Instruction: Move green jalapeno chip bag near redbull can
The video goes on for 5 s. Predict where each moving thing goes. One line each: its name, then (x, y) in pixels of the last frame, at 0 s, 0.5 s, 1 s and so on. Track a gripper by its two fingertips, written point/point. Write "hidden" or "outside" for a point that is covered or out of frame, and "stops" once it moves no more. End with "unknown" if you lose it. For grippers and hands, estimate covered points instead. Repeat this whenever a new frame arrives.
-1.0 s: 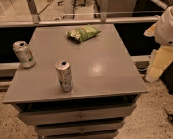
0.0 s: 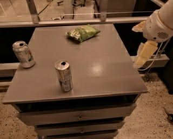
green jalapeno chip bag: (83, 33) (83, 33) (83, 33) (83, 33) (83, 33) (83, 33) (82, 32) (83, 31) (86, 32) (88, 43) (89, 49)
robot gripper: (136, 67)/(133, 29) (119, 59)/(120, 25) (102, 50)/(107, 21) (88, 43)/(97, 19) (83, 41)/(93, 22) (82, 38)/(90, 26) (84, 33)/(88, 27) (87, 30)/(89, 27) (91, 30)/(92, 28) (94, 40)/(95, 37) (96, 46)/(96, 42)

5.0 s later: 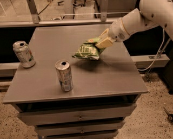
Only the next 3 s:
green jalapeno chip bag: (89, 49) (89, 53) (88, 56) (86, 60) (85, 63) (85, 65) (85, 68)
robot gripper: (96, 46)/(96, 42) (95, 49)/(96, 46) (94, 53)/(95, 49) (92, 57)/(93, 53) (92, 62)/(94, 51) (94, 67)/(95, 46) (95, 73)/(97, 41)

